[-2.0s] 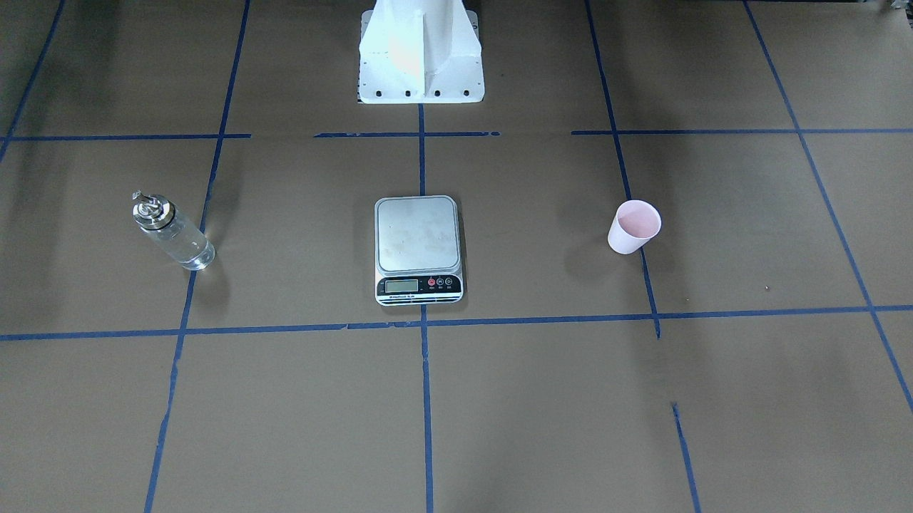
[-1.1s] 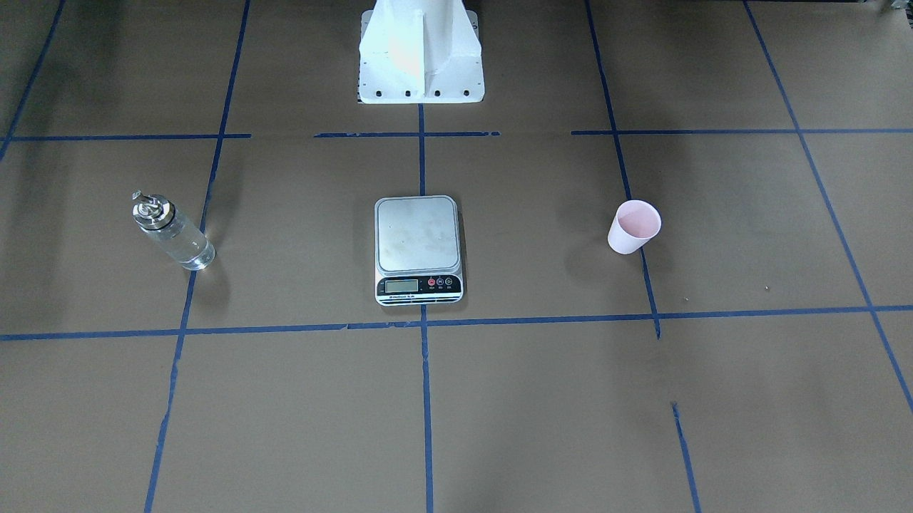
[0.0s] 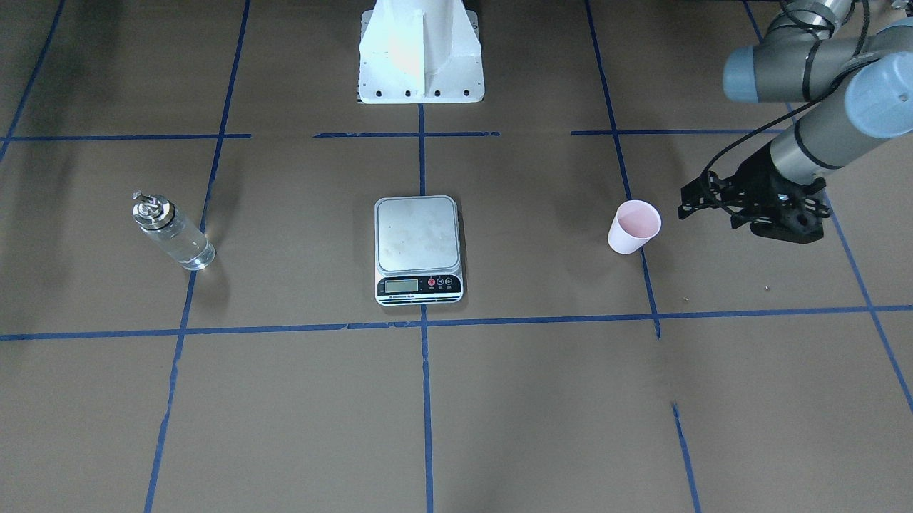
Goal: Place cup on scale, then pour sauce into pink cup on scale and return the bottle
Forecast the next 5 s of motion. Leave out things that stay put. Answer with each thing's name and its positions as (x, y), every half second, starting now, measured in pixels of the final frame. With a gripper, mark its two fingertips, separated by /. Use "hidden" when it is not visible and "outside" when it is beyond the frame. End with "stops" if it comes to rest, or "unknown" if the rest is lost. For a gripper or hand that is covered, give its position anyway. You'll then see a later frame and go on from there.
pink cup: (633, 227) (633, 227) (633, 227) (633, 227) (614, 225) (581, 222) (544, 220) (497, 221) (451, 223) (414, 224) (414, 223)
robot's left gripper: (723, 224)/(674, 215) (692, 218)/(646, 208) (681, 221)/(636, 211) (679, 233)/(636, 224) (663, 233)/(646, 230) (635, 226)/(633, 226) (550, 212)/(548, 212) (470, 201)/(468, 201) (440, 214)/(438, 214) (436, 218)/(434, 218) (438, 218)/(431, 219)

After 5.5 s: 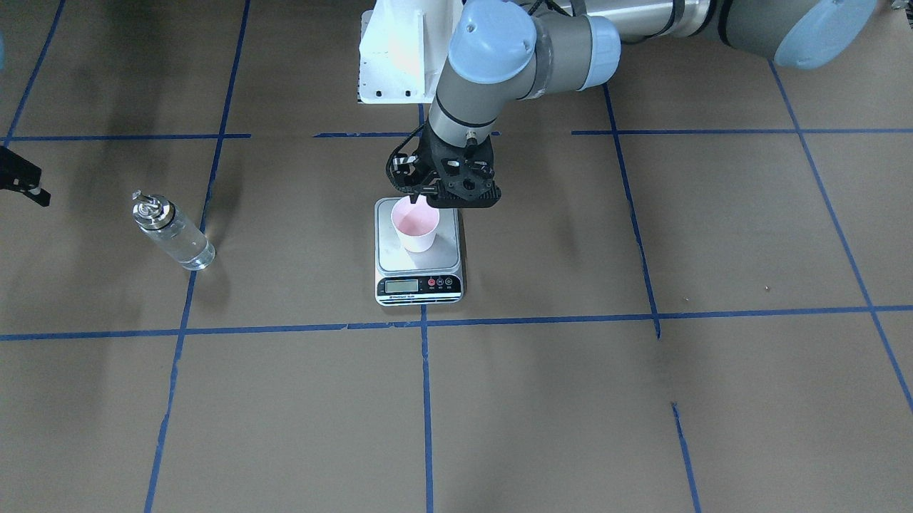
robot's left gripper: (439, 201)/(412, 202) (463, 196)/(434, 195) (475, 203)/(446, 202) (482, 208)/(453, 207) (505, 220)/(476, 220) (524, 229)/(494, 230) stops
robot's right gripper: (41, 202)/outside (139, 188)/(85, 195) (201, 175)/(147, 178) (211, 184)/(157, 184) (208, 194)/(154, 192) (209, 204)/(155, 200) (208, 212)/(155, 209) (213, 216)/(160, 213) (210, 219)/(156, 216) (204, 231)/(149, 227) (207, 242)/(151, 239)

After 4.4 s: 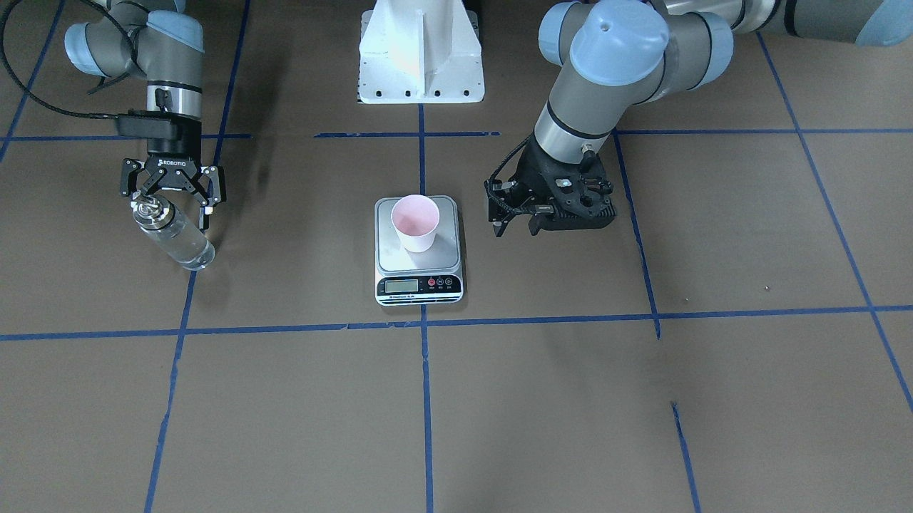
clear glass bottle with metal spout: (174, 234) (174, 234) (174, 234) (179, 234) (183, 234) (196, 234) (212, 234) (228, 234) (254, 229) (275, 221) (283, 213)
robot's left gripper: (530, 231)/(497, 233) (530, 231)/(497, 232) (530, 231)/(497, 232) (530, 230)/(496, 231) (529, 229)/(496, 230) (529, 226)/(496, 227) (538, 222)/(505, 223) (541, 222)/(509, 222) (550, 225)/(516, 224) (592, 226)/(557, 223) (631, 214)/(594, 209)
robot's right gripper: (203, 228)/(148, 224) (208, 241)/(153, 238) (205, 244)/(150, 240) (208, 252)/(158, 249) (209, 256)/(171, 256) (211, 256)/(170, 256) (237, 259)/(193, 260) (249, 267)/(203, 265) (272, 263)/(226, 260) (288, 252)/(244, 246) (288, 249)/(247, 242)

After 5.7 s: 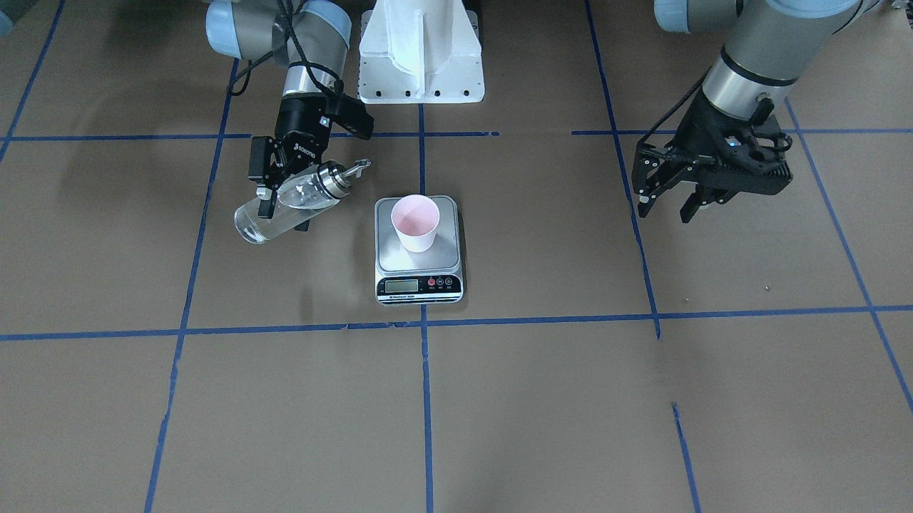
clear glass bottle with metal spout: (294, 202) (300, 202) (304, 206) (307, 211) (310, 217) (312, 218) (312, 217) (310, 216) stops
robot's right gripper: (297, 233)/(266, 223) (301, 230)/(277, 220) (299, 231)/(279, 222) (307, 237)/(289, 227) (306, 244)/(292, 235) (302, 245)/(294, 236) (299, 246)/(296, 236) (294, 244)/(299, 233) stops

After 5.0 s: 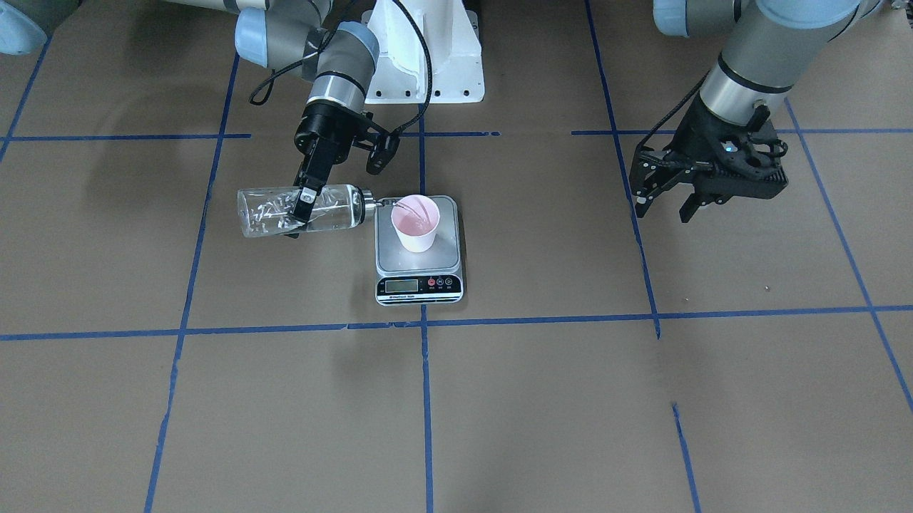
clear glass bottle with metal spout: (305, 211) (299, 210) (293, 210) (287, 207) (281, 203) (264, 203) (234, 208) (204, 213) (200, 218) stops
robot's left gripper: (681, 219)/(640, 214) (681, 219)/(640, 214) (680, 218)/(639, 213) (680, 218)/(638, 213) (680, 217)/(638, 212) (680, 218)/(638, 213) (678, 216)/(636, 211) (684, 216)/(643, 212) (685, 202)/(644, 199) stops
robot's right gripper: (289, 239)/(298, 227) (288, 238)/(291, 225) (280, 240)/(275, 226) (280, 235)/(259, 223) (282, 232)/(249, 222) (284, 232)/(241, 223) (243, 237)/(202, 230) (222, 243)/(184, 236) stops

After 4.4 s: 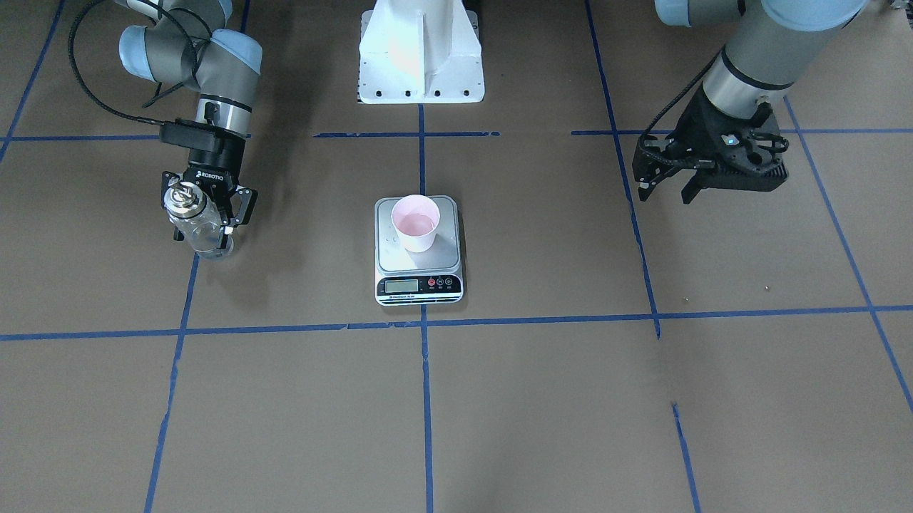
robot's left gripper: (683, 200)/(643, 197) (681, 200)/(641, 197) (680, 200)/(640, 197) (680, 200)/(639, 196) (680, 200)/(640, 197) (681, 200)/(640, 197) (681, 201)/(641, 197) (678, 201)/(637, 197) (677, 201)/(635, 197) (689, 207)/(647, 199) (749, 230)/(701, 220)
robot's right gripper: (219, 248)/(182, 240) (219, 249)/(183, 241) (218, 248)/(182, 240) (215, 249)/(180, 240) (215, 249)/(180, 240) (218, 247)/(179, 238) (226, 242)/(177, 231) (226, 211)/(176, 203) (221, 180)/(170, 174) (200, 172)/(144, 165) (160, 178)/(100, 175)

